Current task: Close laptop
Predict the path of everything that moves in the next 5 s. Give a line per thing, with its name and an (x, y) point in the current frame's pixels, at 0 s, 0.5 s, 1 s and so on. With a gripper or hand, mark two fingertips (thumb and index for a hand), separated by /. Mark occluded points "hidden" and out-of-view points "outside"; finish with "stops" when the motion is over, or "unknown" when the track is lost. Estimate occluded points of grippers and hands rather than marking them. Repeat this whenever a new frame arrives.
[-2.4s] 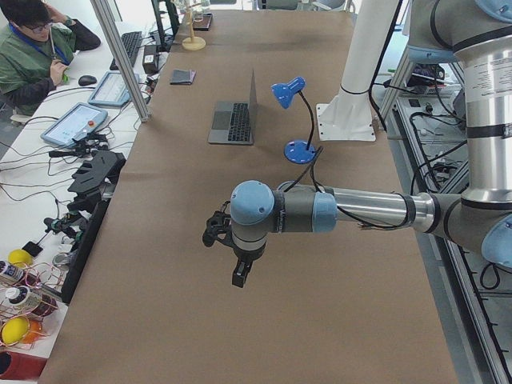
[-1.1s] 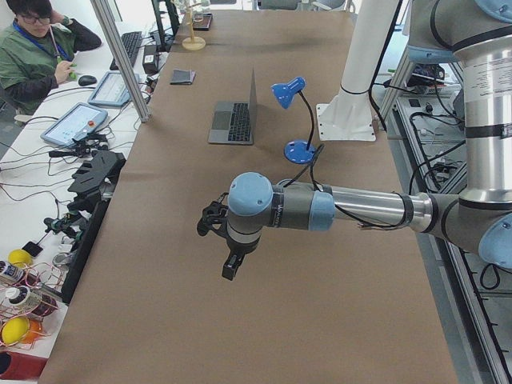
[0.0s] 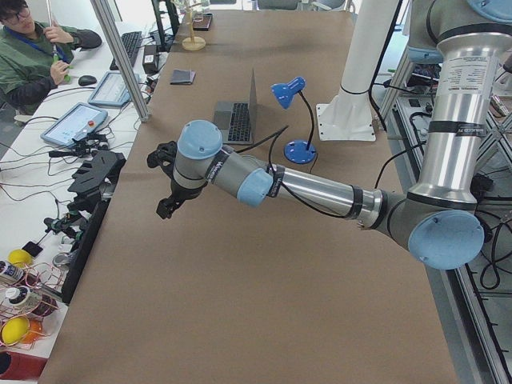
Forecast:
reacher stick with green handle: (52, 29) (59, 34) (65, 40) (67, 44) stops
hand on the left: (61, 62)/(69, 66) (61, 68)/(69, 72) (62, 75)/(69, 79) (57, 57)/(64, 60) (60, 49)/(67, 55) (61, 50)/(68, 55) stops
hand on the right: (50, 28)/(44, 32) (50, 44)/(46, 51) (50, 60)/(49, 71) (51, 64)/(50, 75) (55, 65)/(54, 75) (55, 65)/(55, 75) stops
robot's left gripper: (168, 217)/(192, 198) (191, 168)/(207, 148) (218, 132)/(227, 111) (233, 113)/(239, 93) (250, 103)/(252, 93) (256, 102)/(256, 102) (257, 106)/(257, 106) (257, 106)/(257, 106) (257, 107)/(257, 107) (251, 107)/(251, 107) (242, 108)/(242, 108)
robot's right gripper: outside (252, 6)/(252, 1) (252, 21)/(254, 16) (261, 38)/(264, 33) (269, 44)/(270, 41) (275, 52)/(275, 52) (275, 65)/(275, 65) (262, 73)/(262, 73) (251, 75)/(251, 75) (247, 76)/(247, 76) (240, 79)/(240, 79)

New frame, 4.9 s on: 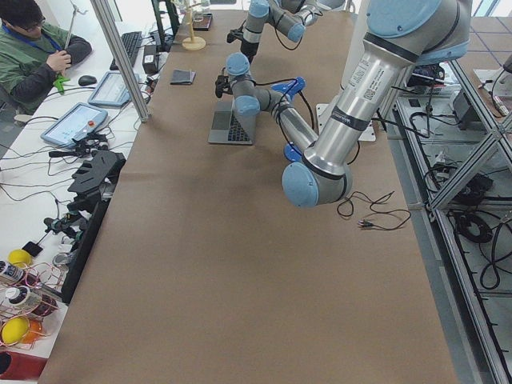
robot's left gripper: (245, 108)/(245, 108) (235, 109)/(235, 109) (224, 113)/(224, 113) (216, 117)/(216, 117) (213, 123)/(213, 123) (211, 129)/(211, 129) (214, 135)/(214, 135) (215, 138)/(215, 138) (212, 134)/(212, 134) (204, 137)/(207, 131) (190, 168)/(203, 151)
robot's right gripper: (242, 78)/(242, 78) (235, 82)/(235, 82) (231, 83)/(231, 83) (228, 86)/(228, 86) (223, 93)/(223, 93) (221, 97)/(221, 97) (221, 100)/(221, 100) (222, 103)/(222, 103) (217, 95)/(217, 95) (221, 70)/(223, 67) (236, 39)/(238, 31)

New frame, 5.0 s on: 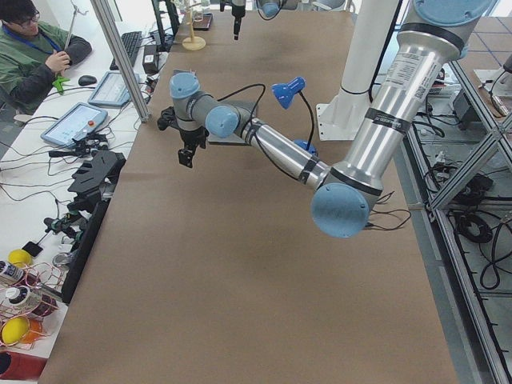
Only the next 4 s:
reacher stick with green handle: (67, 45) (69, 40) (70, 35) (71, 31) stops
hand on the left: (62, 53)/(70, 58) (58, 57)/(65, 63) (54, 62)/(61, 68) (51, 66)/(58, 72) (55, 65)/(62, 72) stops
hand on the right: (58, 67)/(57, 76) (53, 61)/(51, 71) (48, 55)/(44, 65) (44, 50)/(40, 61) (46, 50)/(44, 61) (48, 49)/(48, 61) (50, 48)/(52, 60) stops
robot's left gripper: (190, 168)/(203, 151) (204, 242)/(216, 217) (233, 286)/(241, 256) (238, 290)/(246, 260) (239, 290)/(246, 260) (241, 291)/(248, 262) (244, 294)/(252, 265) stops
robot's right gripper: (236, 39)/(238, 31) (259, 12)/(258, 5) (269, 9)/(269, 2) (272, 8)/(272, 1) (273, 8)/(273, 2) stops

